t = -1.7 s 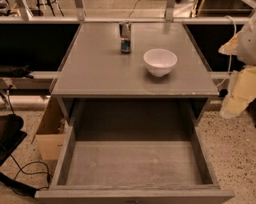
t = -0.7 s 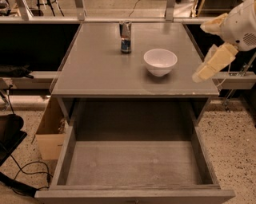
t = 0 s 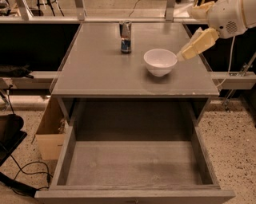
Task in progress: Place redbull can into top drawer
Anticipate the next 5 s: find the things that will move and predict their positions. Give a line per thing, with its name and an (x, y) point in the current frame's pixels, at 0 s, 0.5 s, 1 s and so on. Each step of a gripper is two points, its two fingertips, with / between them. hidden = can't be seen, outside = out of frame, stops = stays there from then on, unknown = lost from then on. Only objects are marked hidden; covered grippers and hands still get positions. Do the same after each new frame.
blue and silver Red Bull can: (126, 37) (126, 37) (126, 37) (126, 37) (126, 37) (126, 37) (126, 37) (126, 36) (129, 35) (135, 30) (152, 15)
robot gripper with yellow fingers: (179, 58)/(189, 11) (157, 55)/(169, 16) (140, 50)/(154, 17) (127, 44)/(143, 17) (122, 40)/(139, 17) (119, 38)/(135, 19) (119, 36)/(129, 24) (119, 34)/(124, 27) (121, 33)/(125, 26) (127, 28)/(131, 20) (142, 12)/(146, 4)

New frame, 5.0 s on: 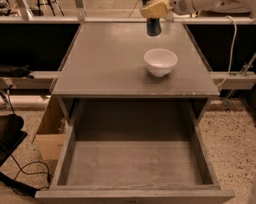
blue and silver Red Bull can: (152, 15) (174, 23) (193, 44) (209, 73) (216, 86) (197, 96) (180, 120) (169, 143) (169, 149) stops
robot gripper with yellow fingers: (142, 12)/(146, 4) (162, 23)/(166, 11) (182, 45)/(186, 29) (198, 75)/(205, 57) (204, 88)/(213, 71) (187, 97)/(194, 81) (171, 122)/(177, 106) (161, 146)/(167, 129) (161, 153)/(166, 137) stops

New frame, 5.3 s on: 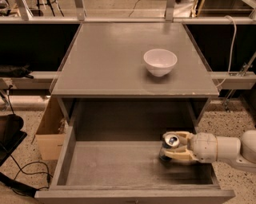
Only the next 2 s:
robot gripper with yellow fingers: (162, 152)/(166, 135) (163, 158)/(166, 129) (167, 171)/(170, 122) (185, 165)/(176, 107) (203, 159)/(183, 92)

